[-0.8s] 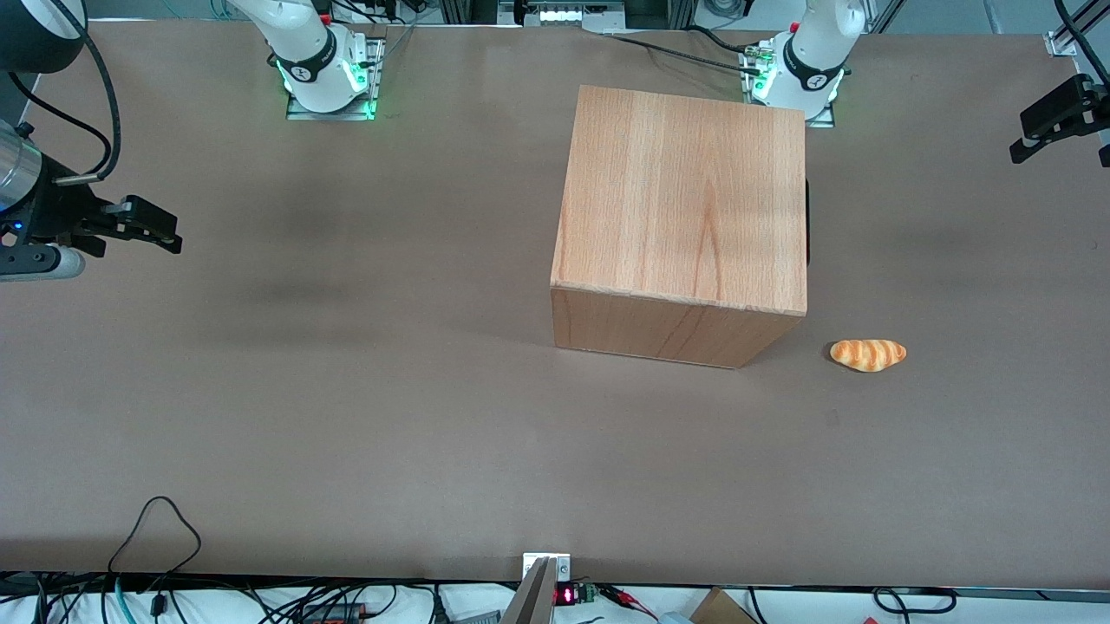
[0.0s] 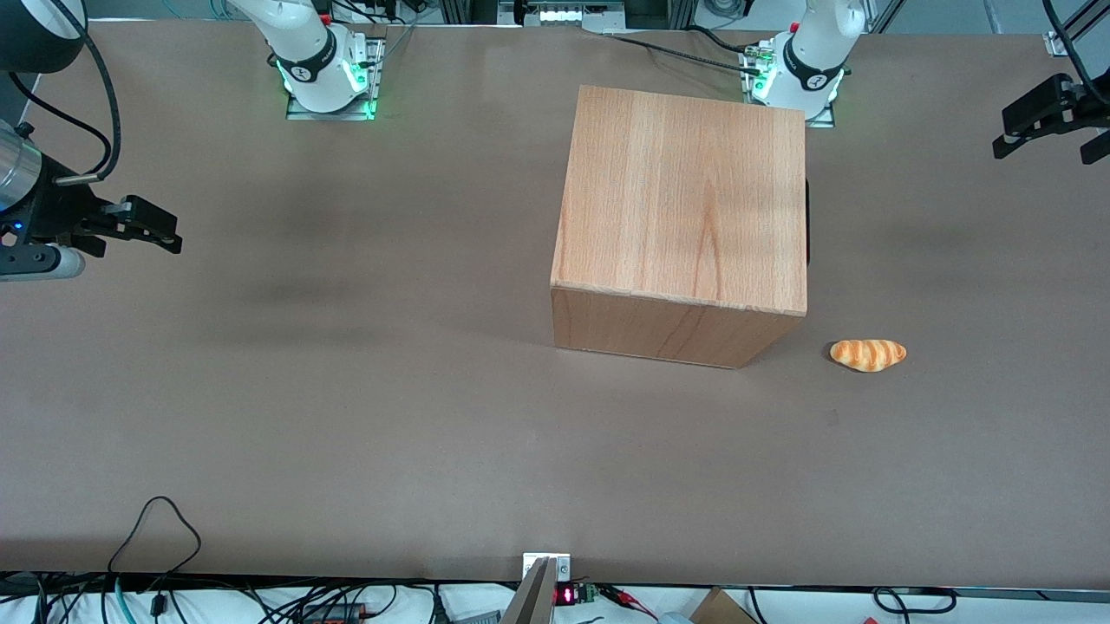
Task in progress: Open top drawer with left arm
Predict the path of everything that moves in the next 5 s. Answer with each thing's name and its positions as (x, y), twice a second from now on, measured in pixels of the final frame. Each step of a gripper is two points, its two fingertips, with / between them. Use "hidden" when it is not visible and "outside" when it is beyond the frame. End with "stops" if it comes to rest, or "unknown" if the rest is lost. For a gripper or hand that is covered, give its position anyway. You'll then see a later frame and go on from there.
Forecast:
wooden top drawer with black handle: (708, 229) (708, 229) (708, 229) (708, 229) (708, 229) (708, 229) (708, 229) (708, 229) (708, 229) (712, 230) (731, 231)
right gripper: (996, 154)/(994, 144) (947, 176)/(946, 167) (898, 198)/(898, 190) (849, 220)/(851, 213) (824, 227)/(824, 220) (812, 229)/(813, 222) (800, 227)/(803, 219) (799, 226)/(802, 219) (798, 226)/(800, 220) (802, 228)/(804, 223) (822, 232)/(823, 227)

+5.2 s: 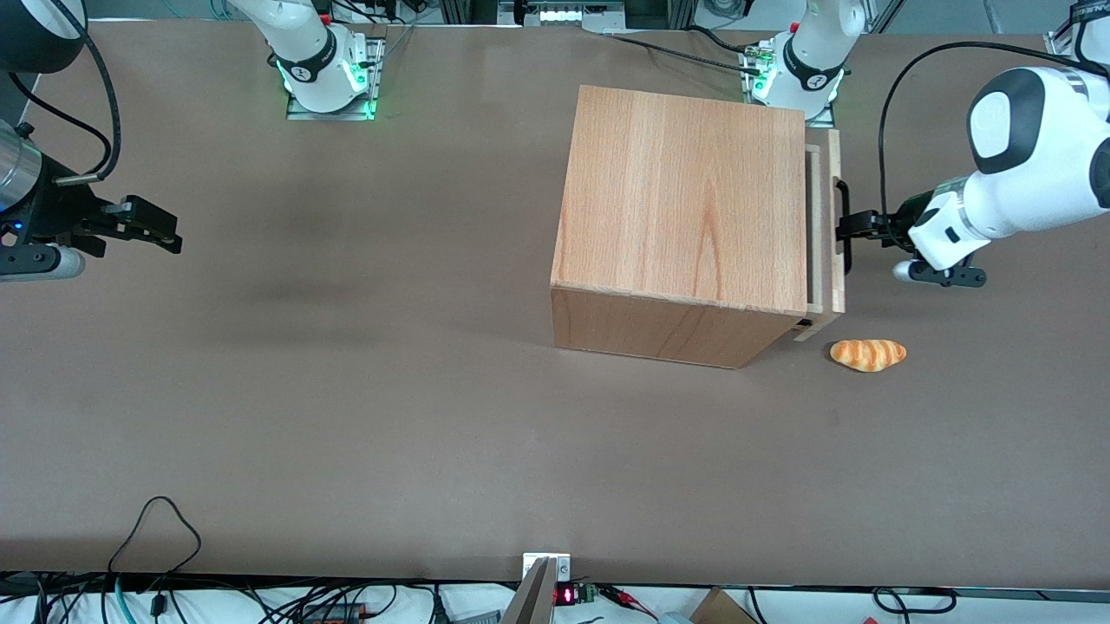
wooden top drawer with black handle: (746, 232) (775, 236) (801, 238) (828, 240) (854, 243) (867, 244) stops
right gripper: (836, 234)/(838, 229) (865, 236)/(867, 230) (893, 238)/(894, 233) (920, 239)/(922, 234) (948, 239)/(950, 234) (962, 241)/(966, 236) (996, 244)/(998, 237) (995, 238)/(996, 230) (992, 231)/(993, 222) (982, 222)/(982, 214) (971, 211)/(971, 203)

